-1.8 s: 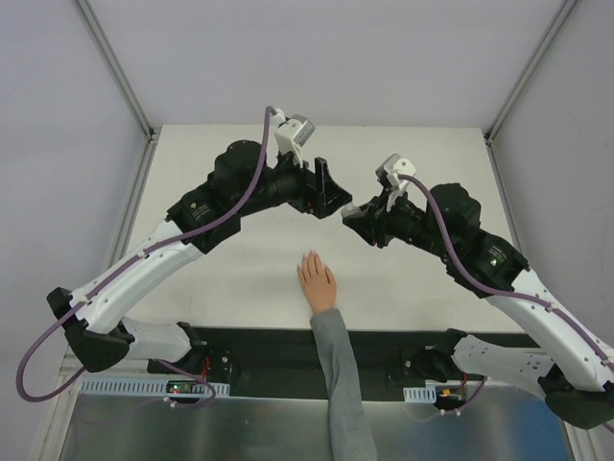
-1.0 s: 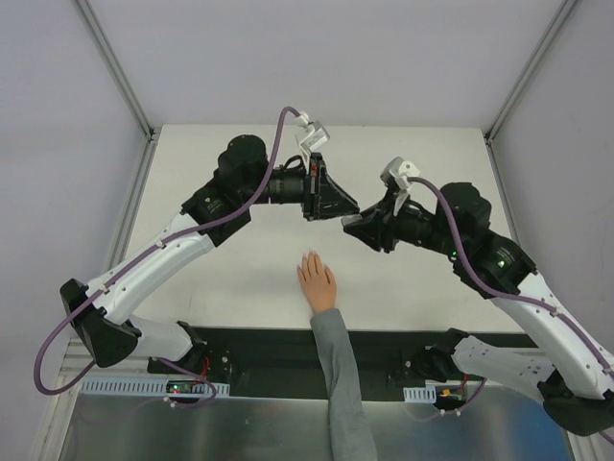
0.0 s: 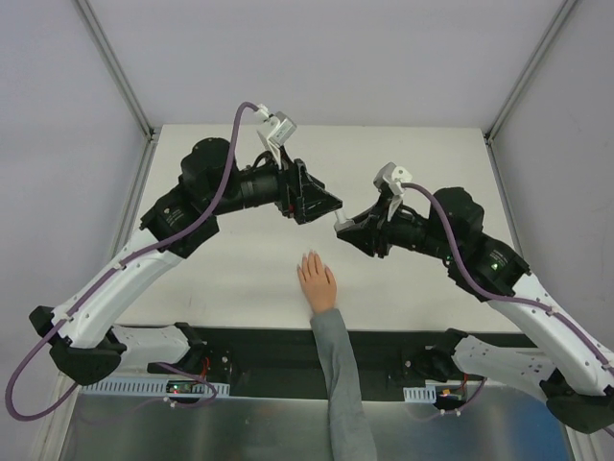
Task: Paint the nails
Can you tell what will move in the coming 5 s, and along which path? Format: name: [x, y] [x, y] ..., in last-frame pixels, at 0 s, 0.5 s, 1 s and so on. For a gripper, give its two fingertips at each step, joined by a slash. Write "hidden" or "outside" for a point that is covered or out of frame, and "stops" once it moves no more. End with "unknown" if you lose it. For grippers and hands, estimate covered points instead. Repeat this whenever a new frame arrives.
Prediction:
nail polish bottle with white cap: [342, 221] [340, 213] [345, 216] [349, 244] [349, 221] [350, 211] [351, 207] [349, 233] [347, 255] [346, 241] [346, 234]
robot's left gripper: [326, 186]/[342, 201] [332, 190]/[346, 199] [345, 201]/[347, 202] [354, 238]/[353, 248] [337, 192]/[351, 213] [332, 188]/[350, 200] [350, 202]/[353, 205] [355, 237]/[355, 240] [350, 237]/[343, 267] [341, 209]/[348, 235] [346, 214]/[353, 227]
robot's right gripper: [340, 230]/[344, 224] [337, 217]/[343, 211] [337, 217]/[343, 211] [343, 263]/[342, 255] [344, 231]/[348, 224] [341, 220]/[346, 214] [344, 215]/[350, 210] [350, 248]/[353, 240] [344, 268]/[344, 259] [342, 249]/[345, 241] [343, 243]/[346, 235]

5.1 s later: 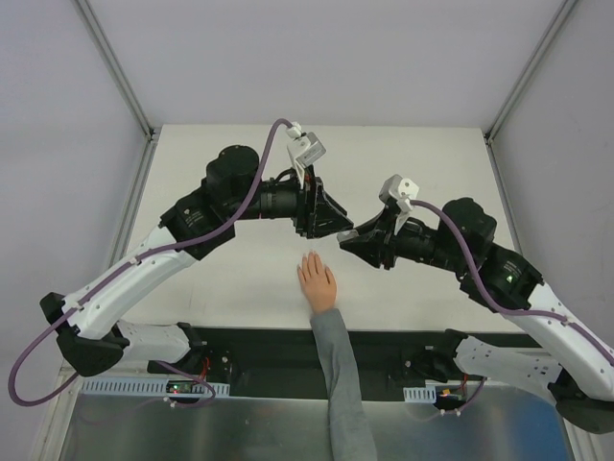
nail polish bottle with white cap: [346, 233] [342, 257] [345, 257] [347, 242] [345, 230] [343, 252] [342, 266] [343, 253] [350, 236] [349, 234] [341, 226]
robot's left gripper: [348, 214]/[354, 223] [357, 237]/[357, 241] [356, 239]/[344, 264] [343, 207]/[352, 228] [347, 210]/[355, 223] [357, 243]/[357, 247] [352, 256]/[338, 281] [344, 222]/[342, 253] [349, 219]/[357, 237] [353, 224]/[356, 230] [347, 215]/[350, 218]
robot's right gripper: [342, 242]/[345, 234] [339, 259]/[340, 251] [339, 277]/[338, 269] [341, 250]/[343, 242] [339, 236]/[344, 229] [342, 259]/[344, 251] [339, 286]/[337, 277] [341, 260]/[343, 252] [344, 245]/[348, 237] [345, 243]/[348, 236] [341, 249]/[356, 223]

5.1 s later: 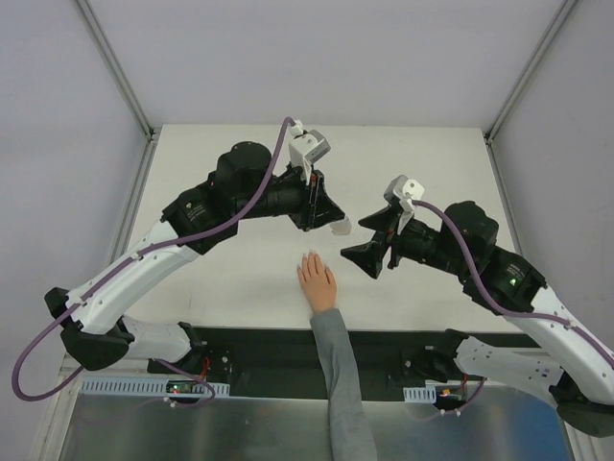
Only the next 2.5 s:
nail polish bottle with white cap: [340, 225] hidden hidden hidden hidden [175, 226]
robot's left gripper: [341, 210]/[344, 213] [213, 196]/[218, 195] [166, 218]/[169, 215] [167, 223]/[169, 220] [161, 226]/[173, 212] [198, 183]/[223, 167]
robot's right gripper: [342, 249]/[360, 222] [375, 266]/[397, 243] [386, 271]/[409, 250] [391, 275]/[414, 254] [389, 276]/[412, 256] [390, 261]/[420, 249]

